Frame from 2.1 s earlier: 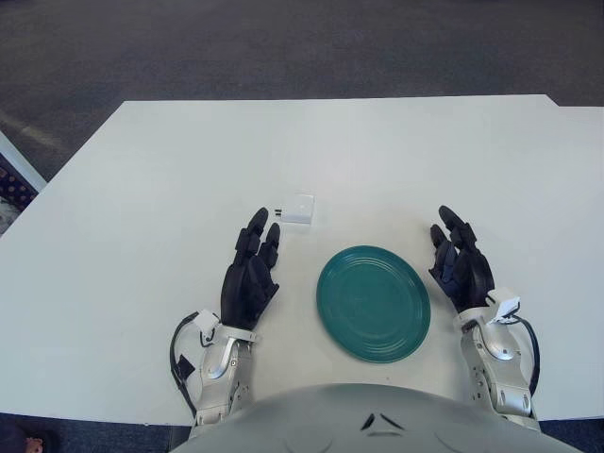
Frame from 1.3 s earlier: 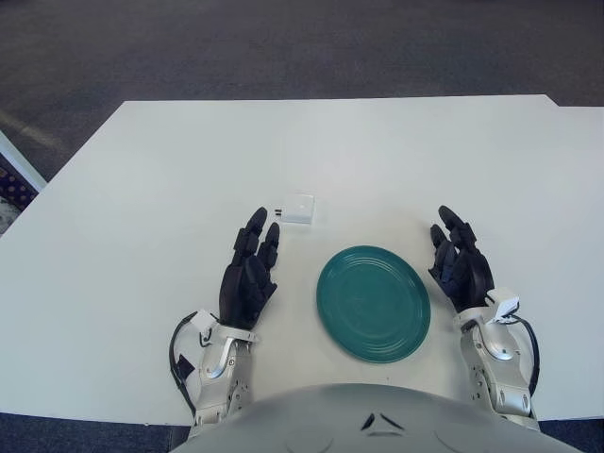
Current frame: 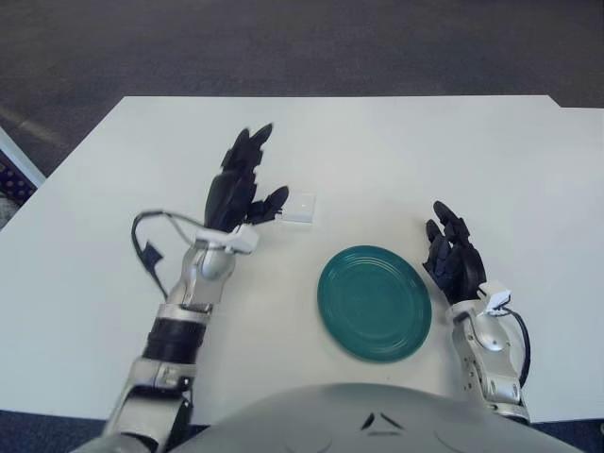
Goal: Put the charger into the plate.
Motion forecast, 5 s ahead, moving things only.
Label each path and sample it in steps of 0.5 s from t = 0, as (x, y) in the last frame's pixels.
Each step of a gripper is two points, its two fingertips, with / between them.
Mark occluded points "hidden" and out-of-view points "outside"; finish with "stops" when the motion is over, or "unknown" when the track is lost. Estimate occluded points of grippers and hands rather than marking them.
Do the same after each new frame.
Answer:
white charger: (297, 209) (297, 209) (297, 209) (297, 209) (297, 207) (297, 205) (297, 203) (298, 202) (299, 203) (302, 207) (296, 152)
left gripper: (286, 188)/(271, 125) (313, 213)/(326, 158) (310, 220)/(323, 171) (306, 227)/(321, 184) (303, 226)/(316, 184) (301, 222)/(311, 181) (302, 221)/(309, 182) (301, 220)/(310, 182) (299, 221)/(314, 183) (298, 224)/(318, 189) (295, 176)/(313, 131)

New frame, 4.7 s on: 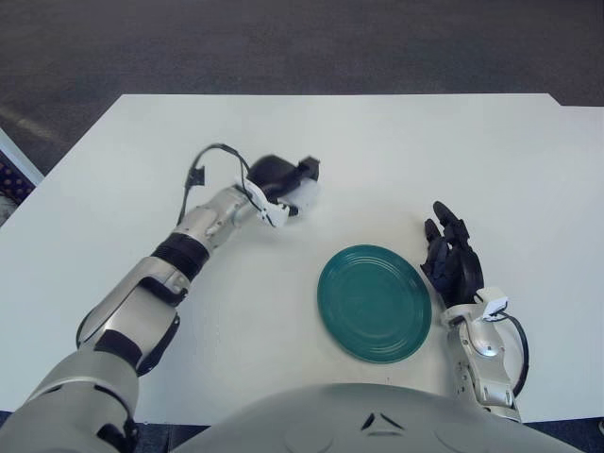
white charger: (300, 193) (293, 124) (335, 183) (349, 221) (363, 258) (377, 295) (380, 294) (383, 285) stops
left gripper: (296, 211)/(316, 176) (294, 152)/(311, 101) (328, 213)/(359, 159) (340, 246)/(374, 199) (352, 278)/(390, 239) (363, 310)/(406, 279) (366, 309)/(409, 276) (371, 302)/(408, 265) (379, 296)/(414, 250) (377, 295)/(416, 243) (373, 270)/(405, 214)

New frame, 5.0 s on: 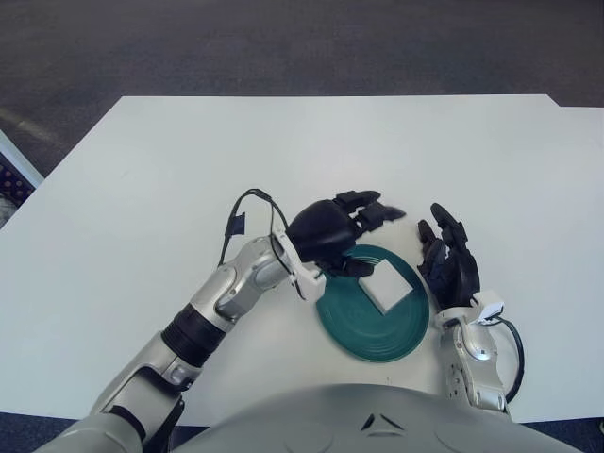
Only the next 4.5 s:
left gripper: (373, 270)/(405, 214) (315, 179)/(316, 142) (255, 208)/(265, 185) (250, 225)/(264, 203) (244, 234)/(268, 212) (241, 243)/(267, 219) (245, 247)/(271, 222) (256, 243)/(280, 219) (251, 227)/(273, 198) (258, 214)/(281, 187)
right gripper: (439, 240)/(433, 205) (440, 239)/(434, 204) (439, 240)/(433, 205) (439, 240)/(431, 205) (441, 240)/(434, 206) (443, 240)/(436, 206) (445, 244)/(437, 209) (451, 256)/(441, 217) (452, 243)/(443, 207) (450, 230)/(444, 196)

